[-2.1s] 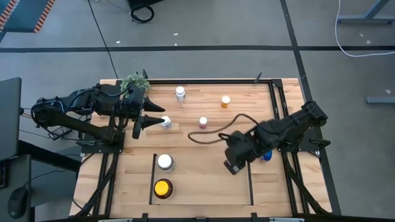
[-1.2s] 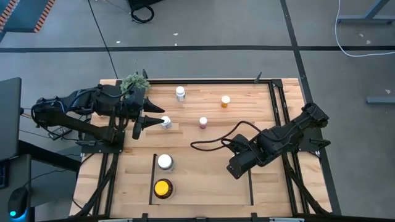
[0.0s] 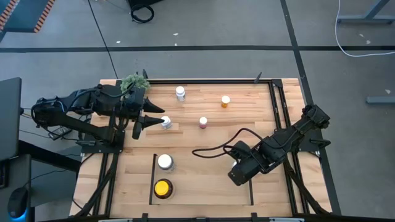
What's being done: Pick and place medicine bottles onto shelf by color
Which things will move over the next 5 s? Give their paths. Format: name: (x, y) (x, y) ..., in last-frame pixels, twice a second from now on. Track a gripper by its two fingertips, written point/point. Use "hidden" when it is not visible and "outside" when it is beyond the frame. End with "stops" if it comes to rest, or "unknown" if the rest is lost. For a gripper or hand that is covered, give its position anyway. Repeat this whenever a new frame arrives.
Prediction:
robot's left gripper: (165, 112)/(165, 120) (165, 112)/(165, 121) (164, 113)/(164, 122) (164, 113)/(164, 122) (165, 116)/(165, 125) (165, 118)/(164, 126) (165, 118)/(165, 126) (165, 114)/(165, 122) (166, 111)/(167, 118) (165, 109)/(167, 115) (171, 112)/(173, 119)
robot's right gripper: (238, 171)/(245, 164) (241, 171)/(250, 162) (244, 175)/(254, 166) (249, 176)/(259, 169) (255, 177)/(262, 173) (247, 173)/(254, 168) (241, 141)/(248, 137) (259, 140)/(270, 136) (266, 154)/(277, 149) (263, 154)/(275, 151) (261, 156)/(271, 154)

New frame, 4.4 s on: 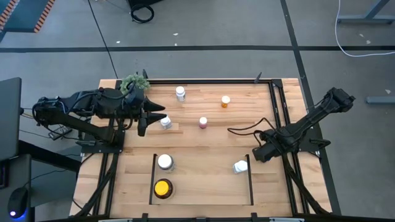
blue-capped bottle: hidden hidden hidden hidden (260, 181) (234, 196) (236, 194) hidden hidden hidden (238, 193)
robot's left gripper: (165, 109)/(167, 115) (169, 111)/(171, 118) (174, 113)/(176, 120) (175, 112)/(177, 119) (176, 111)/(177, 118) (176, 113)/(177, 121) (175, 117)/(176, 124) (175, 120)/(176, 128) (175, 121)/(175, 129) (175, 122)/(175, 130) (174, 127)/(174, 135)
robot's right gripper: (263, 155)/(275, 152) (261, 157)/(271, 155) (263, 159)/(270, 156) (266, 158)/(272, 155) (268, 183)/(274, 176) (238, 204)/(243, 195) (239, 206)/(246, 199) (240, 203)/(248, 199) (238, 200)/(247, 196) (236, 198)/(247, 195) (236, 199)/(250, 195)

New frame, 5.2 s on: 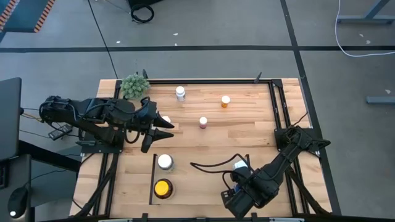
robot's right gripper: (236, 199)/(250, 194) (231, 190)/(246, 186) (228, 185)/(241, 178) (225, 171)/(229, 157) (229, 170)/(225, 154) (249, 162)/(247, 147) (247, 169)/(243, 153) (243, 172)/(240, 157) (243, 172)/(240, 157) (243, 171)/(241, 158) (244, 171)/(242, 161)

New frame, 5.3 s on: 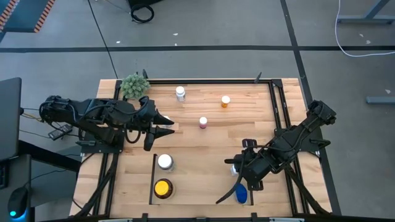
robot's left gripper: (174, 124)/(175, 131) (174, 123)/(175, 131) (174, 124)/(175, 131) (174, 123)/(175, 131) (174, 116)/(175, 123) (164, 106)/(167, 112) (158, 107)/(161, 112) stops
robot's right gripper: (241, 172)/(241, 163) (240, 169)/(240, 159) (240, 169)/(240, 158) (238, 170)/(239, 158) (224, 149)/(228, 137) (200, 125)/(205, 115) (199, 125)/(204, 113) (202, 126)/(206, 115) (200, 126)/(205, 116) (203, 124)/(206, 118) (210, 127)/(212, 120)

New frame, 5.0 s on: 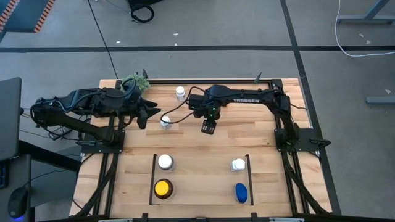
pink bottle with white cap: hidden hidden hidden hidden hidden (211, 191) (206, 192) (203, 182) hidden hidden hidden
robot's left gripper: (158, 105)/(161, 109) (158, 105)/(161, 110) (159, 110)/(161, 116) (161, 114)/(162, 120) (166, 120)/(168, 126) (167, 121)/(169, 127) (165, 113)/(164, 120) (157, 108)/(154, 116) (158, 110)/(156, 118) stops
robot's right gripper: (210, 127)/(212, 120) (208, 139)/(211, 132) (218, 171)/(221, 164) (228, 191)/(227, 181) (224, 187)/(222, 178) (217, 192)/(215, 182) (212, 193)/(210, 183) (210, 184)/(208, 174) (222, 194)/(220, 185) (222, 189)/(222, 179) (224, 193)/(224, 183)

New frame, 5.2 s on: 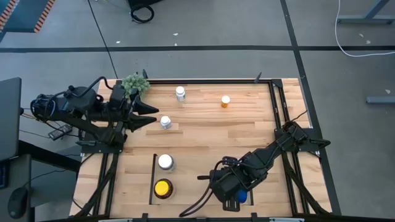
robot's right gripper: (223, 193)/(223, 183) (222, 195)/(222, 183) (219, 198)/(218, 185) (213, 190)/(214, 177) (213, 178)/(215, 167) (216, 180)/(216, 169) (216, 182)/(216, 171) (218, 185)/(218, 174) (219, 186)/(218, 175) (207, 162)/(209, 151) (202, 119)/(207, 112)

